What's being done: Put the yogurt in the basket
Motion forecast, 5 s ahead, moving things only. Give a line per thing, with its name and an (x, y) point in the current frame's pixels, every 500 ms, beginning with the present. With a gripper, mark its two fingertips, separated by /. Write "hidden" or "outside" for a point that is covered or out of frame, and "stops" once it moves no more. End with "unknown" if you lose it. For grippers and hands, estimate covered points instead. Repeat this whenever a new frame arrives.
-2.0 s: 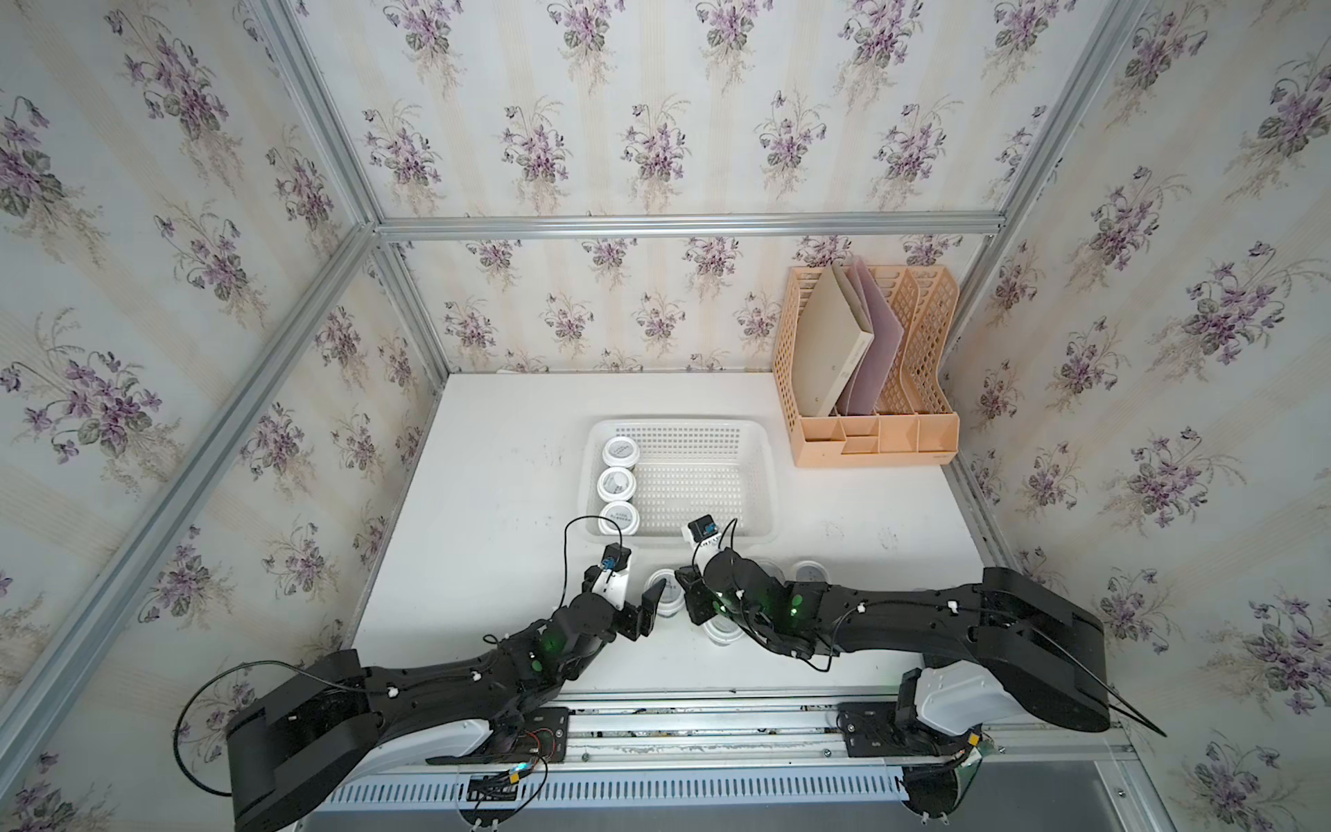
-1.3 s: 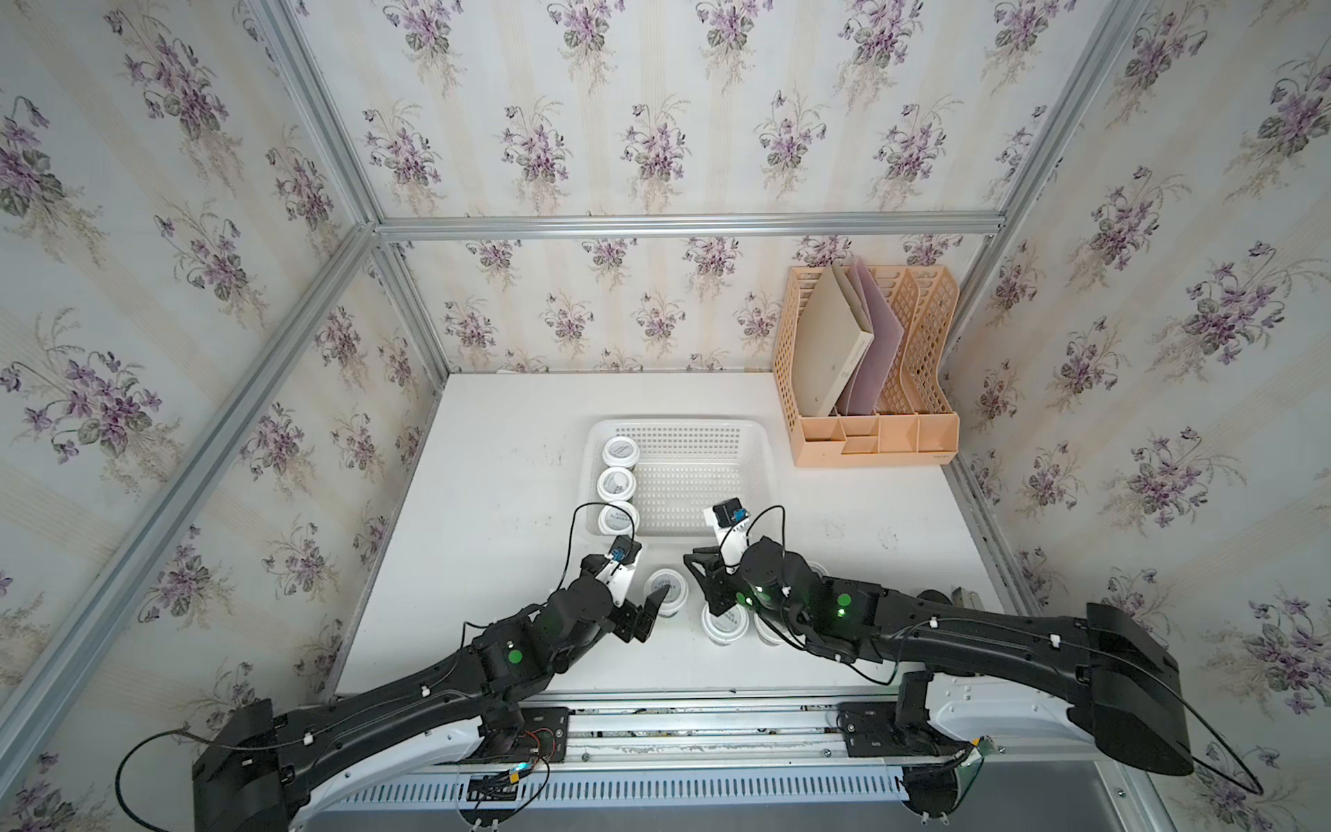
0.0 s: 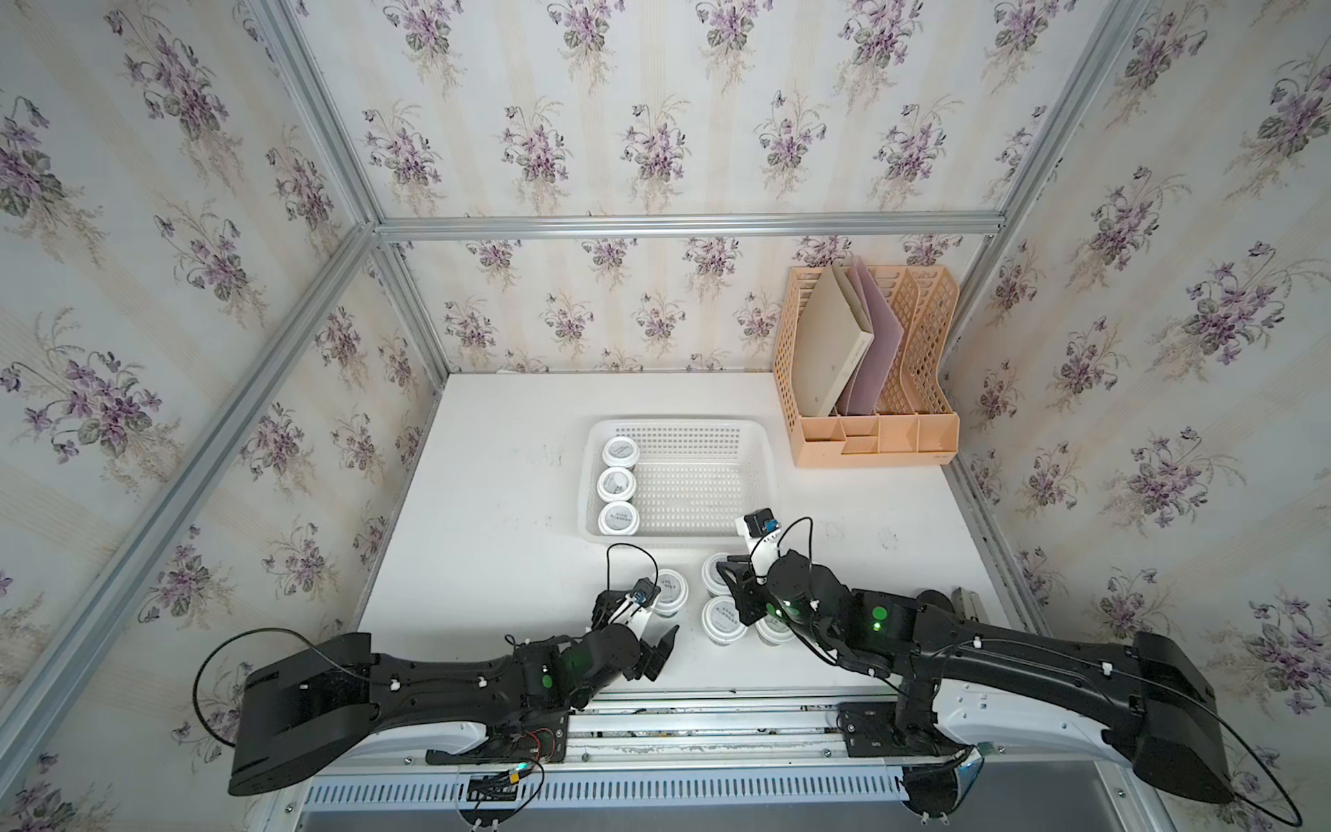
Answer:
white-lidded yogurt cup: (665, 593) (665, 593) (668, 593) (671, 591) (673, 587) (668, 570) (666, 536) (671, 494) (667, 478) stops
robot's left gripper: (635, 595)/(675, 629) (642, 590)/(681, 621) (646, 587)/(684, 618) (656, 587)/(685, 612) (658, 585)/(685, 608) (656, 566)/(686, 589) (652, 533)/(684, 557) (654, 484)/(686, 503) (654, 473)/(685, 489) (651, 468)/(680, 482) (653, 465)/(682, 479)
robot's right gripper: (718, 565)/(729, 560) (718, 565)/(729, 559) (716, 564)/(726, 559) (717, 566)/(728, 560) (717, 566)/(727, 560) (719, 567)/(730, 561) (724, 563)/(735, 558) (723, 539)/(741, 531) (688, 458)/(725, 440) (677, 468)/(709, 450) (661, 461)/(689, 445)

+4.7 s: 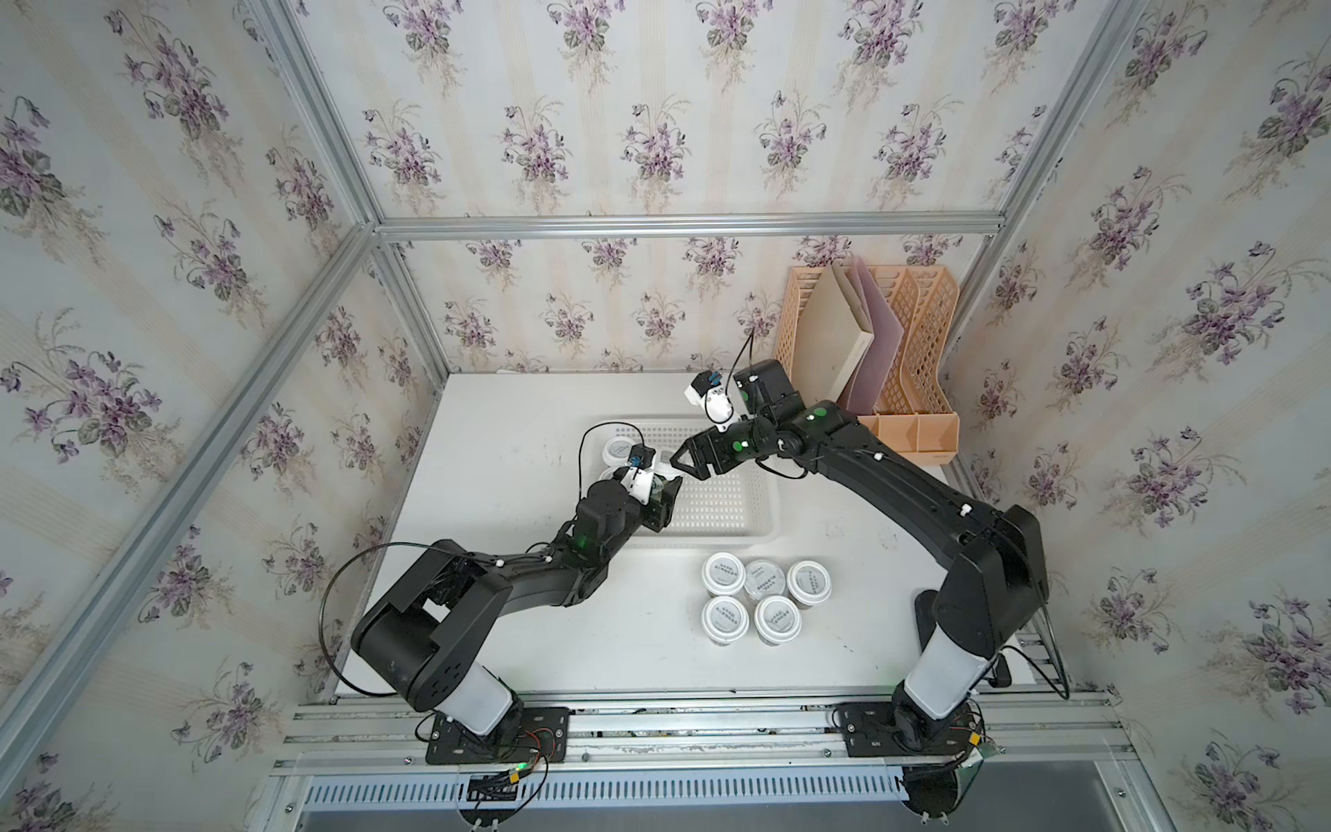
robot's left gripper: (652, 467)/(681, 480) (654, 464)/(683, 479) (654, 465)/(683, 479) (653, 465)/(682, 479) (649, 462)/(688, 481) (629, 458)/(676, 484) (584, 461)/(638, 488) (568, 472)/(624, 498) (567, 475)/(623, 501) (568, 474)/(623, 501) (601, 499)/(645, 527)
robot's right gripper: (671, 463)/(702, 447) (660, 464)/(688, 447) (651, 468)/(678, 452) (651, 469)/(674, 456) (652, 470)/(674, 457) (659, 457)/(685, 443) (652, 459)/(680, 441) (646, 457)/(675, 439) (642, 458)/(675, 437) (671, 444)/(696, 433) (709, 446)/(732, 439)

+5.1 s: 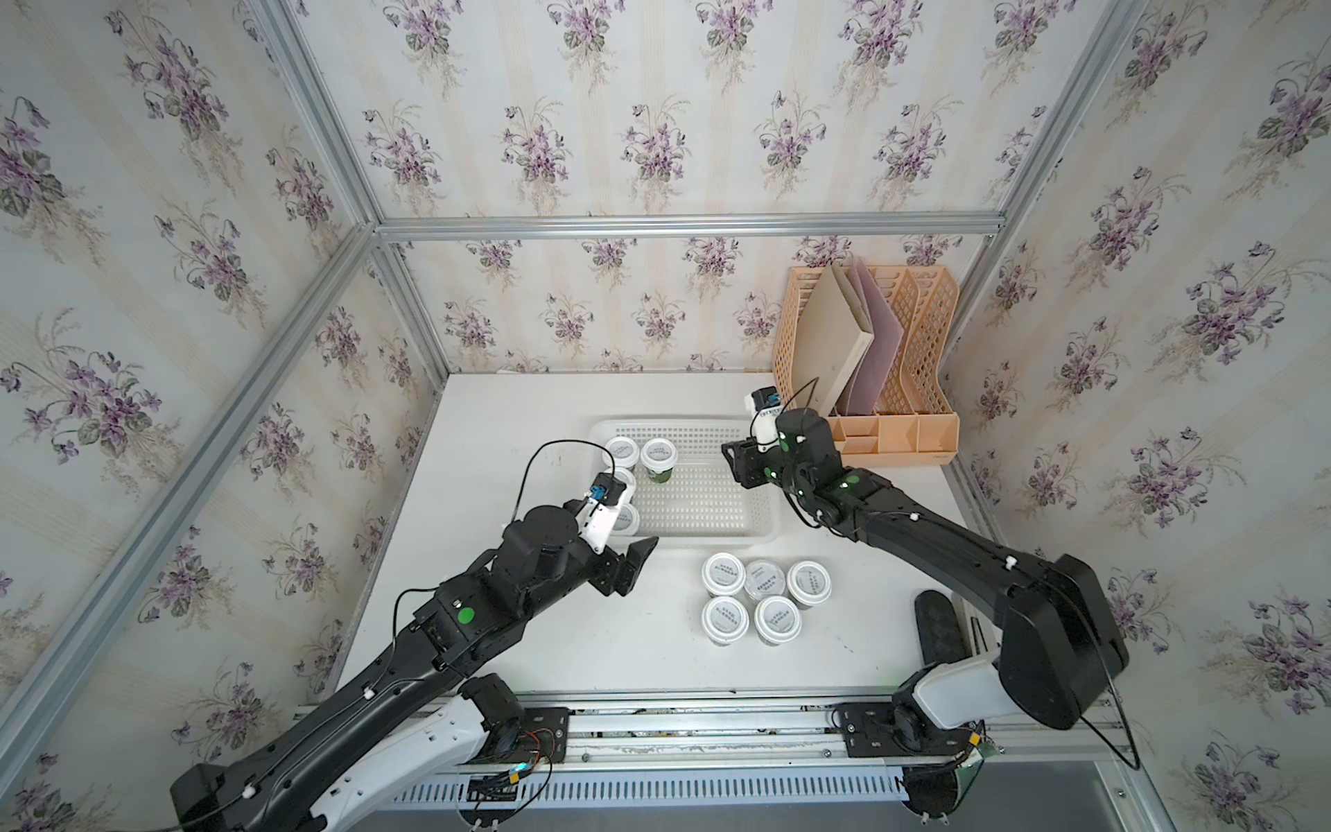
robot's left gripper: (615, 509)/(656, 539) (676, 555)/(718, 595) (702, 587)/(740, 623) (706, 598)/(744, 634) (707, 603)/(743, 637) (707, 605)/(738, 635) (684, 590)/(716, 620) (651, 519)/(688, 545) (659, 471)/(694, 491) (651, 468)/(684, 483) (646, 477)/(678, 491)
robot's right gripper: (723, 448)/(747, 442) (782, 456)/(807, 454) (782, 457)/(807, 455) (782, 457)/(808, 455) (781, 458)/(806, 456) (780, 459)/(805, 457) (778, 460)/(804, 458) stops

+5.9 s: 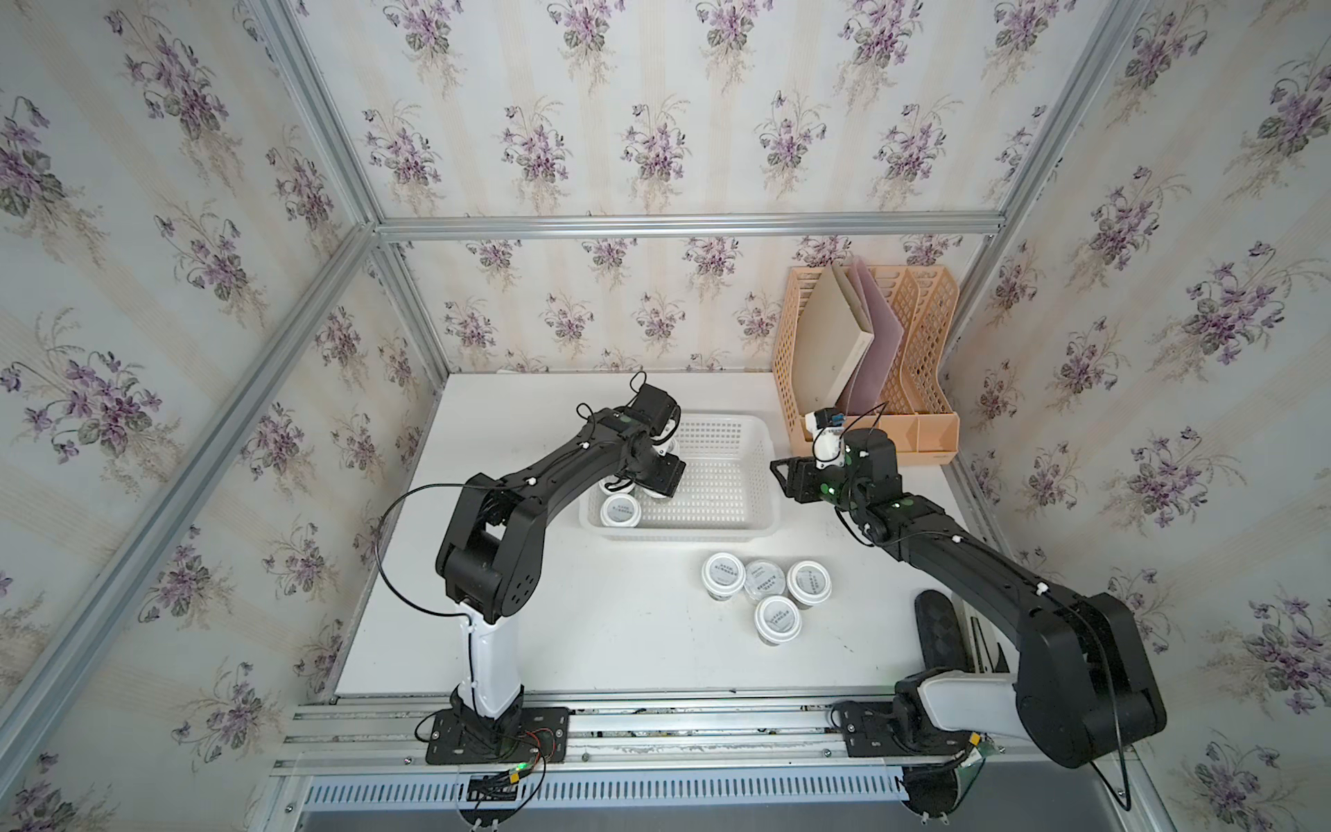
robot's left gripper: (644, 474)/(676, 486) (644, 477)/(676, 489) (644, 477)/(680, 489) (654, 454)/(698, 472) (632, 457)/(681, 476) (560, 473)/(616, 480) stops
robot's right gripper: (772, 465)/(796, 463) (771, 465)/(796, 463) (771, 466)/(795, 463) (771, 466)/(795, 463) (770, 482)/(800, 476) (719, 549)/(754, 531) (709, 581)/(746, 561) stops

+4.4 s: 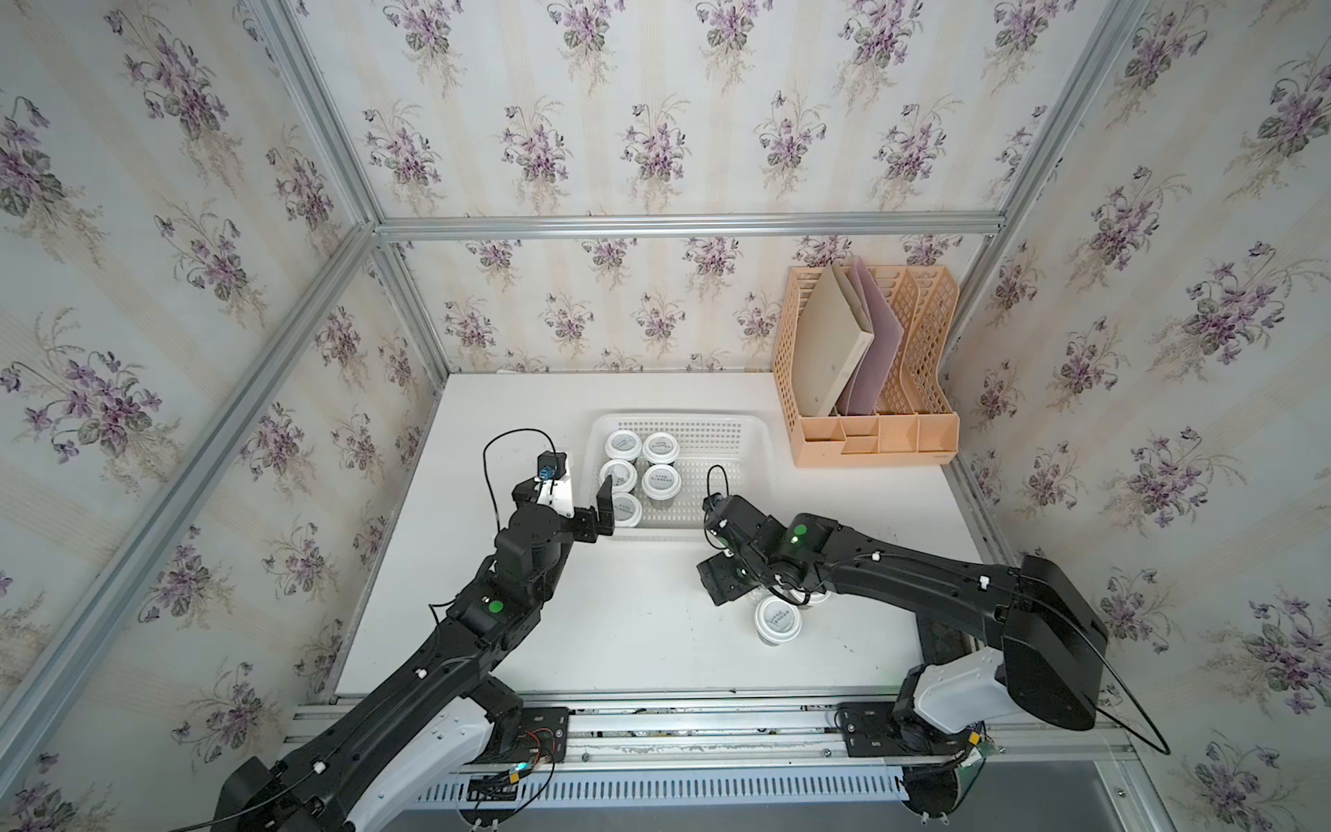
white-lidded yogurt cup: hidden hidden hidden hidden (706, 562) (685, 527) (676, 495) (669, 499) (667, 505) stops
robot's right gripper: (705, 581)/(744, 560) (705, 581)/(742, 561) (706, 580)/(740, 562) (707, 578)/(738, 561) (698, 566)/(729, 548) (670, 525)/(703, 505) (662, 485)/(694, 467) (658, 496)/(688, 478) (654, 506)/(683, 488) stops

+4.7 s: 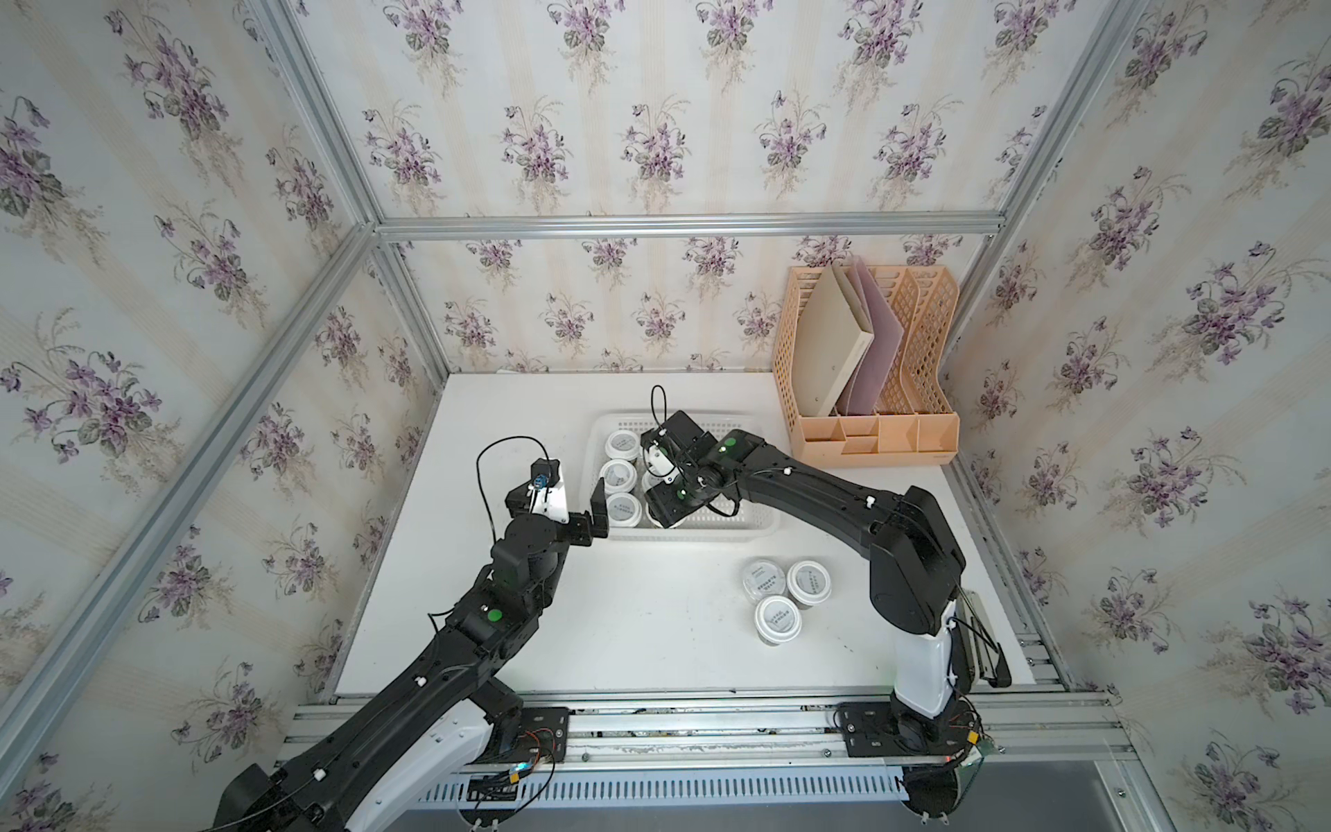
robot's right gripper: (653, 514)/(681, 496) (653, 517)/(680, 499) (650, 517)/(682, 496) (677, 507)/(709, 489) (713, 512)/(750, 494) (752, 561)/(789, 545) (747, 576)/(783, 561) (742, 580)/(780, 562) (741, 582)/(778, 564) (735, 580)/(769, 564) (717, 580)/(750, 563)

